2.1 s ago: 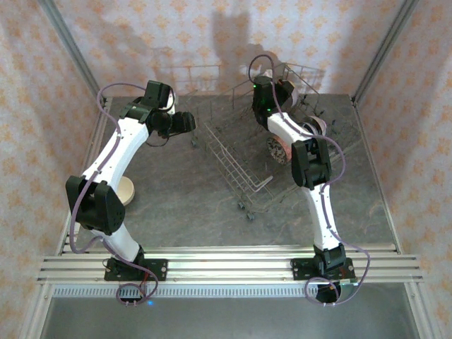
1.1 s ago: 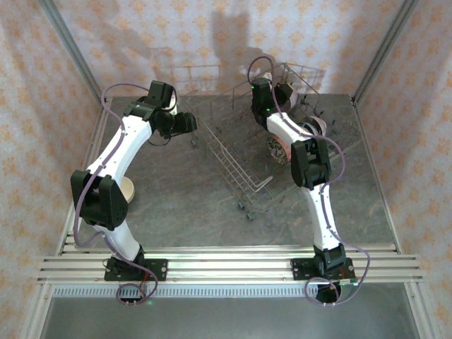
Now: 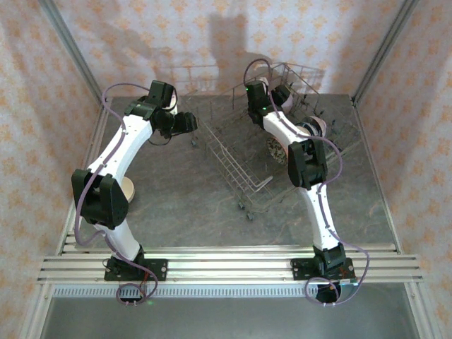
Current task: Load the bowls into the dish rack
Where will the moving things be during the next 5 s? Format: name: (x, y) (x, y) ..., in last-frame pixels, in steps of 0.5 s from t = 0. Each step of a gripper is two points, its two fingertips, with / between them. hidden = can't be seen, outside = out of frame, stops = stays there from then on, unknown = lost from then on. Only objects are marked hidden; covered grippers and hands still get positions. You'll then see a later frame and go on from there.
cream bowl: (118, 191) (118, 191) (118, 191) (118, 191) (118, 191) (118, 191) (120, 190) (124, 187) (128, 184) (134, 180) (141, 162)
robot's left gripper: (179, 131)/(193, 127) (179, 131)/(193, 127) (179, 131)/(193, 126) (176, 129)/(191, 124) (125, 155)/(139, 143) (91, 183)/(104, 169) (97, 202)/(111, 191) (106, 204)/(116, 195) (117, 198)/(120, 196) (125, 194)/(127, 193) (128, 179)/(129, 178)
robot's right gripper: (280, 99)/(287, 91) (277, 100)/(286, 91) (270, 99)/(281, 91) (271, 78)/(288, 71) (252, 105)/(270, 95) (228, 129)/(244, 117) (229, 129)/(245, 115) (231, 127)/(247, 114) (234, 127)/(250, 113) (237, 129)/(253, 117) (240, 126)/(258, 114)

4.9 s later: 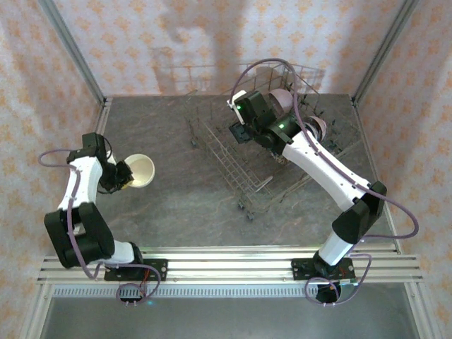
cream bowl: (138, 171) (153, 124) (174, 121) (195, 117) (204, 115) (206, 114) (212, 109) (234, 94) (267, 77) hidden (267, 88)
robot's left gripper: (129, 183)/(130, 182) (142, 134)/(143, 133) (175, 121)/(176, 120) (183, 119)/(185, 119) (186, 118)/(188, 118) (186, 117)/(188, 117) (183, 117)/(193, 116) (159, 110)/(180, 107) (155, 124)/(174, 119) (159, 127)/(176, 122) (160, 128)/(178, 123)
robot's right gripper: (239, 127)/(256, 115) (233, 112)/(254, 102) (221, 110)/(241, 100) (213, 106)/(230, 98) (214, 107)/(222, 103) (219, 104)/(221, 103) (221, 104)/(222, 104) (254, 79)/(255, 78) (280, 74)/(281, 74) (280, 81)/(281, 80) (277, 81)/(278, 81)

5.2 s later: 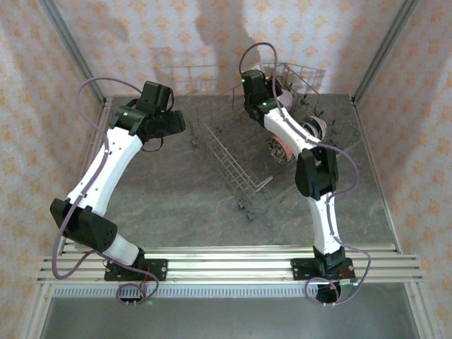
cream bowl: (267, 88) (267, 91) (266, 95) (265, 98) (266, 100) (266, 101) (266, 103) (265, 106) (264, 107) stops
robot's left gripper: (160, 128)/(178, 123) (161, 130)/(178, 126) (161, 135)/(179, 131) stops
robot's right gripper: (276, 83)/(277, 82) (277, 82)/(278, 82) (275, 83)/(275, 83) (271, 88)/(272, 88) (271, 89)/(271, 88) (270, 91)/(270, 90) (268, 92)/(268, 92) (266, 94)/(266, 94) (265, 97)/(265, 97) (264, 99)/(264, 99) (263, 101)/(264, 99)

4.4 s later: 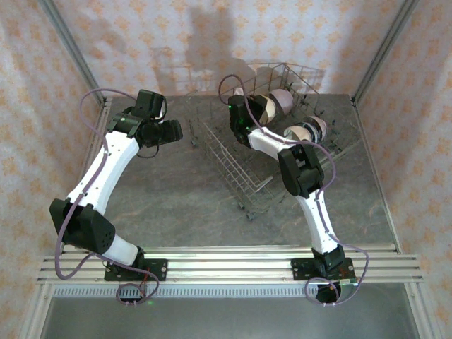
robot's left gripper: (159, 138)/(176, 133) (159, 138)/(176, 133) (159, 138)/(176, 133) (159, 137)/(176, 133) (159, 137)/(176, 133) (159, 137)/(176, 133) (160, 138)/(177, 133) (161, 138)/(177, 133) (162, 136)/(178, 131) (180, 135)/(201, 131) (203, 140)/(225, 138)
robot's right gripper: (264, 99)/(264, 99) (263, 101)/(264, 99) (263, 101)/(263, 100) (258, 104)/(260, 101) (257, 105)/(260, 101) (258, 107)/(262, 100) (258, 109)/(264, 101) (257, 112)/(266, 102) (250, 112)/(264, 99) (250, 89)/(271, 77) (326, 89)/(352, 87)

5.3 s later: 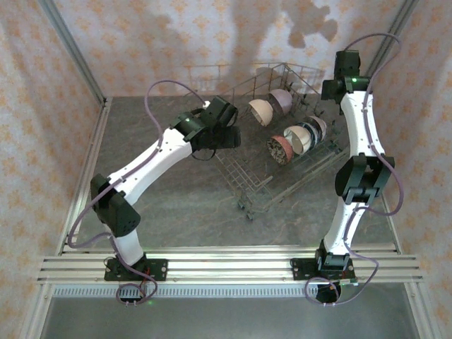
cream bowl: (261, 112) (261, 112) (258, 110) (254, 107) (251, 105) (251, 105) (251, 105) (251, 105) (251, 105) (244, 108) (237, 108)
lavender bowl: (280, 102) (280, 102) (279, 101) (277, 100) (275, 99) (275, 99) (275, 99) (275, 99) (275, 100) (270, 105) (263, 107)
wire dish rack: (272, 138) (271, 138) (266, 135) (259, 132) (254, 129) (254, 129) (254, 129) (254, 130) (254, 130) (242, 130) (230, 129)
robot's left gripper: (214, 139)/(234, 138) (212, 137)/(226, 134) (206, 129)/(215, 125) (188, 111)/(197, 107) (185, 108)/(199, 103) (176, 119)/(193, 113) (166, 126)/(185, 120) (166, 128)/(185, 122) (166, 133)/(185, 127) (160, 132)/(180, 125) (133, 122)/(156, 113)
robot's right gripper: (332, 93)/(358, 93) (329, 95)/(356, 96) (330, 100)/(356, 101) (322, 105)/(347, 107) (312, 121)/(336, 123) (302, 128)/(326, 131) (292, 140)/(316, 144) (317, 116)/(343, 121) (307, 129)/(331, 135) (291, 141)/(315, 147) (281, 141)/(306, 145)

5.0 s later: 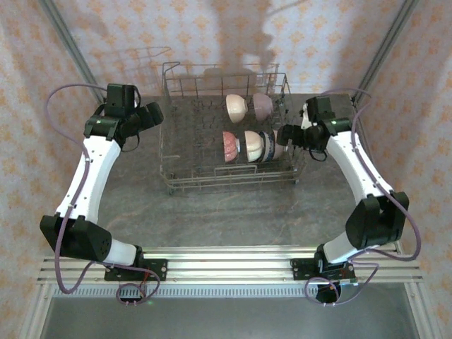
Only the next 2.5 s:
robot's left gripper: (133, 122)/(156, 113) (100, 148)/(124, 134) (110, 157)/(134, 147) (125, 162)/(149, 156) stops
robot's right gripper: (282, 140)/(306, 145) (331, 139)/(354, 151) (325, 141)/(348, 152) (312, 149)/(335, 157) (310, 155)/(333, 163) (309, 155)/(333, 162)

